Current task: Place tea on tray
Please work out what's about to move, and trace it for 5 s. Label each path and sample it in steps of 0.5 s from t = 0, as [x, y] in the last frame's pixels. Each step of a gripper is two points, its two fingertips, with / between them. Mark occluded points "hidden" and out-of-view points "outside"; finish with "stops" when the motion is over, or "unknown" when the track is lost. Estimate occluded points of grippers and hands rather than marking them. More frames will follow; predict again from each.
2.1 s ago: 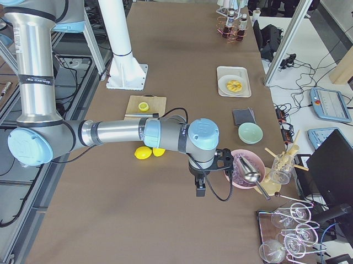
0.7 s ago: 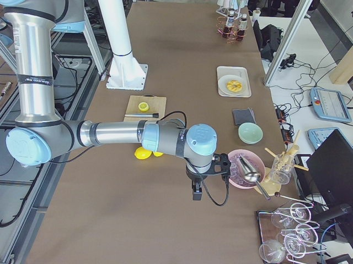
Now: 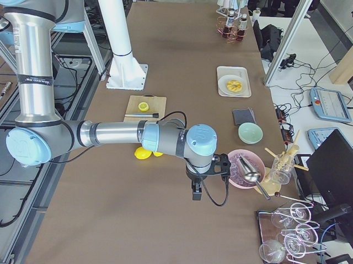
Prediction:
robot's left gripper: outside outside outside outside outside outside outside/[201, 0] [208, 2]/[206, 6] [215, 9]/[214, 13] [220, 12]/[220, 16] [223, 13]/[222, 18]

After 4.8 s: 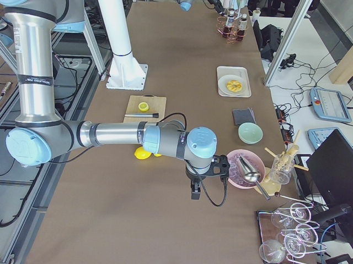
robot's left gripper: [222, 13]/[222, 17] [225, 12]/[224, 17] [228, 11]/[227, 16] [230, 11]/[230, 15] [231, 11]/[231, 16] [231, 12]/[230, 16] [231, 12]/[230, 17] [231, 14]/[230, 17] [231, 14]/[230, 16] [231, 10]/[231, 12] [231, 6]/[231, 8]

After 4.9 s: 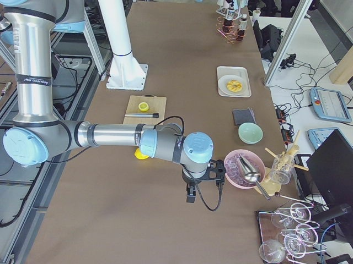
dark tea bottle with white cap: [229, 19] [229, 14] [229, 9] [229, 5] [230, 11] [226, 22] [218, 38] [208, 49] [199, 58] [196, 63] [193, 67]
robot's left gripper: [231, 7]/[231, 8] [232, 1]/[231, 3] outside outside outside [228, 8]/[229, 10] [219, 24]/[220, 26] [208, 36]/[208, 38] [199, 43]/[200, 46] [197, 49]/[197, 52] [191, 54]/[191, 57]
robot's right gripper: [191, 176]/[190, 197] [191, 176]/[190, 197] [189, 176]/[188, 198] [189, 176]/[188, 198] [189, 176]/[188, 198] [191, 175]/[190, 197] [194, 174]/[194, 195] [196, 173]/[197, 194] [204, 165]/[207, 186] [204, 162]/[207, 182] [206, 157]/[210, 176]

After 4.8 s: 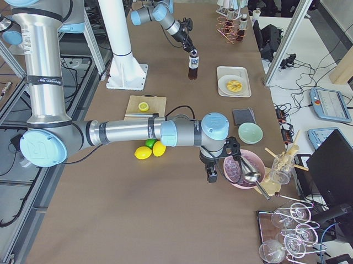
robot's left gripper: [193, 52]/[193, 55] [190, 56]/[190, 59] [190, 58]/[190, 61] [190, 54]/[190, 62] [192, 48]/[191, 56] [205, 37]/[205, 44] [217, 21]/[217, 28] outside/[220, 5] outside outside outside
robot's right gripper: [205, 159]/[210, 178] [206, 156]/[210, 175] [206, 156]/[210, 175] [211, 150]/[215, 169] [219, 127]/[223, 145] [217, 105]/[221, 122] [219, 78]/[221, 92] [212, 55]/[212, 67] [205, 44]/[203, 56] [200, 43]/[197, 54] [196, 45]/[194, 56]

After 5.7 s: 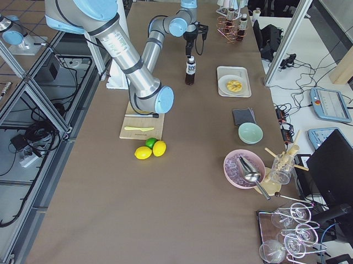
dark tea bottle with white cap: [190, 71] [190, 71] [190, 71] [190, 71] [190, 71] [192, 70] [199, 64] [208, 61] [219, 60] [229, 58] [233, 61]
robot's right gripper: [191, 48]/[188, 58] [189, 50]/[187, 60] [192, 53]/[190, 61] [192, 55]/[190, 63] [192, 60]/[191, 63] [194, 58]/[193, 61] [199, 53]/[198, 56] [210, 45]/[209, 47] [223, 43]/[223, 45] [233, 46]/[233, 49] [236, 49]/[236, 52]

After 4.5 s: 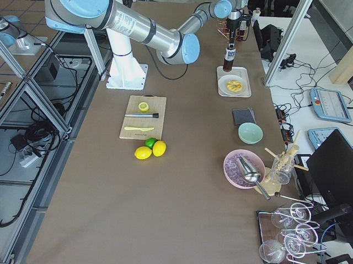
robot's right gripper: [233, 46]/[233, 49] [236, 49]/[236, 52] [235, 50]/[236, 52] [236, 50]/[236, 53] [236, 49]/[236, 52] [236, 45]/[237, 53] [235, 35]/[236, 43] [226, 43]/[228, 51] [218, 78]/[221, 88] [209, 122]/[214, 136] [200, 158]/[204, 176]

